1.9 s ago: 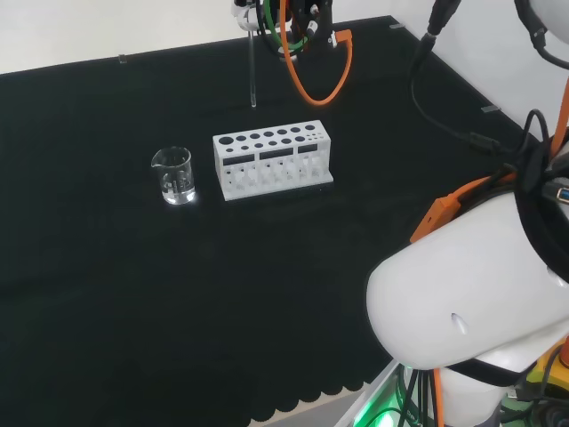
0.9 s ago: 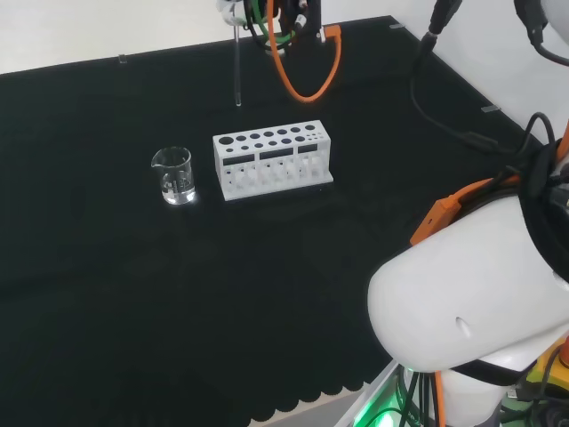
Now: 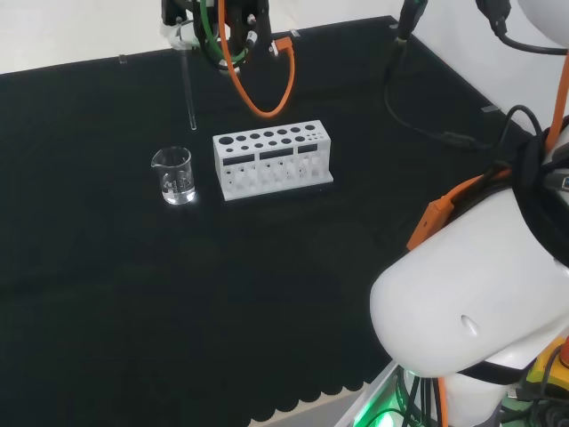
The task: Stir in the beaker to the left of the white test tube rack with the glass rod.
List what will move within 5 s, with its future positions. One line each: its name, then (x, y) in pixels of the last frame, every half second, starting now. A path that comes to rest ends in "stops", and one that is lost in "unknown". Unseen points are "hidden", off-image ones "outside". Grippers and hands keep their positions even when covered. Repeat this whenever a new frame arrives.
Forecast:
glass rod: (187, 79) (172, 88) (172, 98) (171, 108) (170, 117) (166, 129) (169, 144) (170, 143) (170, 139) (164, 141) (170, 135)
robot's hand: (180, 28) (164, 38) (156, 44) (155, 56) (159, 69) (157, 87) (156, 98) (171, 108) (165, 96) (156, 97) (160, 93)

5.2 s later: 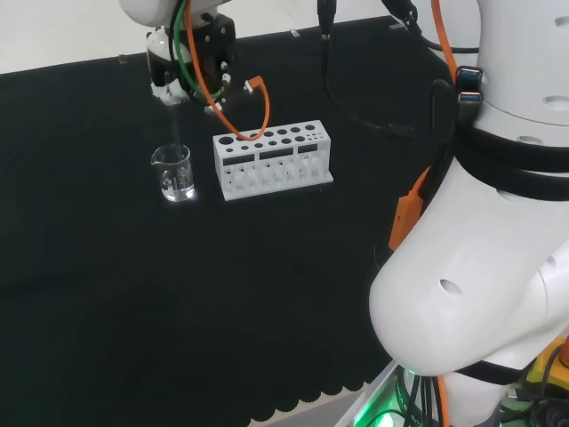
glass rod: (175, 131) (169, 134) (164, 136) (168, 128) (180, 133) (172, 138) (174, 136) (181, 133) (179, 132) (172, 132) (181, 130)
robot's hand: (168, 87) (178, 89) (159, 96) (159, 86) (176, 90) (168, 98) (160, 87) (177, 85) (173, 92) (163, 92) (175, 85)

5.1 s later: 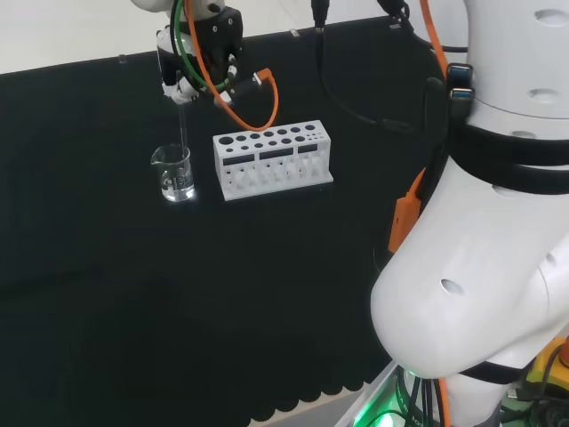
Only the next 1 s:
glass rod: (183, 129) (172, 133) (160, 136)
robot's hand: (178, 86) (169, 98) (152, 94)

